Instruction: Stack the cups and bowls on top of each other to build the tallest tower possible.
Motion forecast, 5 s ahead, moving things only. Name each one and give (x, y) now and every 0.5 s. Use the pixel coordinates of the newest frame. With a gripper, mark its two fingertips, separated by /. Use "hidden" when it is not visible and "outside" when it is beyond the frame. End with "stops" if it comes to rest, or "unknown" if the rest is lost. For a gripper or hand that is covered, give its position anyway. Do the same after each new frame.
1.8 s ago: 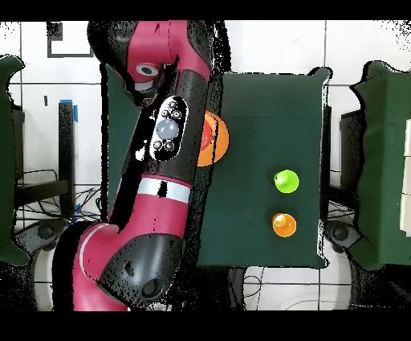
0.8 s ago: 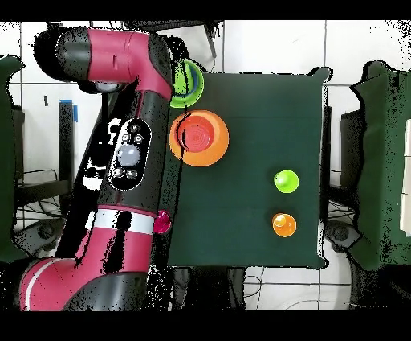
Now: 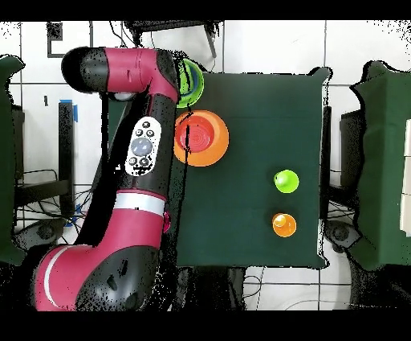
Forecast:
green bowl: (181, 84) (181, 84) (181, 84) (179, 84) (178, 88) (175, 89) (174, 87) (175, 93) (170, 101) (164, 99) (163, 91)
small blue bowl: (182, 82) (182, 82) (182, 82) (181, 82) (179, 89) (178, 92) (177, 89) (177, 96) (172, 103) (165, 101) (165, 93)
green cup: (183, 77) (183, 77) (183, 77) (181, 78) (180, 88) (177, 92) (176, 88) (176, 96) (171, 103) (165, 101) (165, 93)
gripper: (138, 80)/(151, 77) (140, 82)/(152, 80) (152, 88)/(163, 85) (155, 97)/(165, 94) (154, 107)/(164, 104) (157, 102)/(157, 102) (156, 102)/(157, 102) (156, 106)/(156, 106) (149, 110)/(149, 110) (138, 107)/(138, 107) (136, 94)/(136, 94)

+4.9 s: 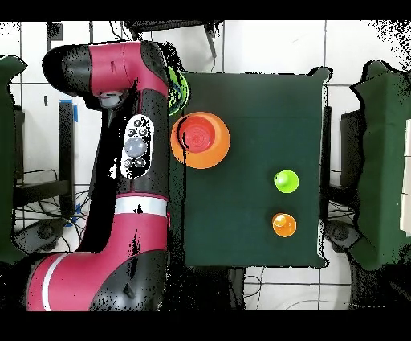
green bowl: (162, 91) (178, 88) (198, 97) (218, 119) (225, 137) (224, 142) (221, 141) (218, 138) (212, 140) (208, 140) (208, 137)
small blue bowl: (164, 93) (180, 90) (189, 89) hidden hidden hidden hidden hidden hidden (209, 143) (209, 140)
green cup: (164, 93) (180, 90) (189, 89) hidden hidden hidden hidden hidden hidden (209, 143) (208, 140)
gripper: (136, 94)/(136, 94) (149, 88)/(149, 88) (174, 99)/(174, 99) (196, 124)/(196, 124) (202, 146)/(202, 146) (200, 153)/(200, 153) (198, 147)/(198, 147) (193, 142)/(193, 142) (187, 145)/(187, 145) (182, 146)/(182, 146) (182, 139)/(182, 139)

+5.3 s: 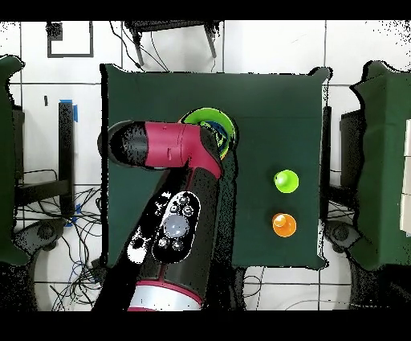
green bowl: (207, 134) (201, 133) (196, 132) (196, 129) (196, 127) (196, 121) stops
small blue bowl: (209, 138) (204, 137) (199, 136) (199, 132) (199, 129) (200, 118) stops
green cup: (208, 138) (204, 137) (199, 136) (199, 132) (199, 128) (199, 116) stops
gripper: (181, 139)/(181, 139) (174, 140)/(174, 140) (170, 140)/(170, 140) (171, 139)/(171, 139) (171, 139)/(173, 139) (169, 140)/(182, 138) (172, 140)/(185, 138) (173, 139)/(186, 137) (172, 138)/(186, 136) stops

